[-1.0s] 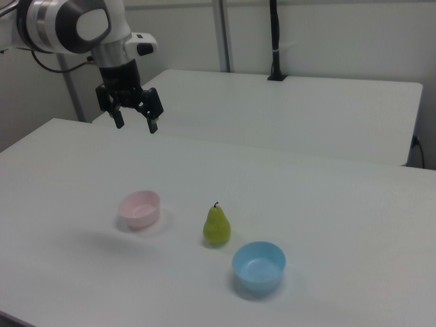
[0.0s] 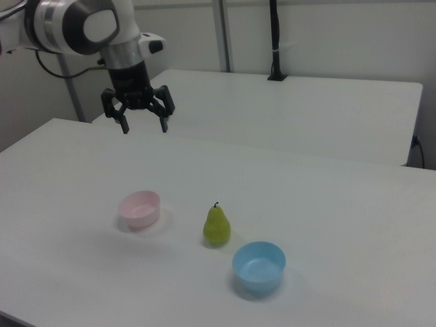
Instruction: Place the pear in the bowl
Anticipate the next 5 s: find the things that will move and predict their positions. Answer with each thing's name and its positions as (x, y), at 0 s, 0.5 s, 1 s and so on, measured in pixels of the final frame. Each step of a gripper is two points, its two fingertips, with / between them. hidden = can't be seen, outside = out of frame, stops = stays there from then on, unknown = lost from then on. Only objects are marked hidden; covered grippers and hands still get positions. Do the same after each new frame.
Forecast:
green pear: (217, 227) (217, 227) (217, 227) (217, 227) (215, 226) (203, 190) (191, 153) (172, 152) (150, 170) (135, 189) (137, 203)
gripper: (165, 131)/(130, 132) (205, 165)/(169, 167) (227, 201)/(195, 198) (230, 219)/(199, 214) (230, 228)/(204, 225) (228, 219)/(207, 217) (208, 160)/(187, 158) (176, 135)/(155, 133) (150, 163)/(130, 159) (145, 192)/(126, 188) (148, 206)/(130, 202)

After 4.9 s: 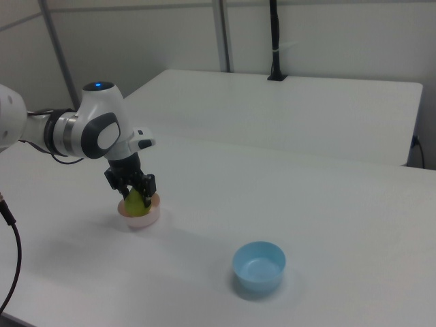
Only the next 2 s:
gripper: (148, 205)/(130, 201) (150, 205)/(127, 201) (149, 174)/(123, 168) (144, 130)/(116, 124) (149, 128)/(118, 123)

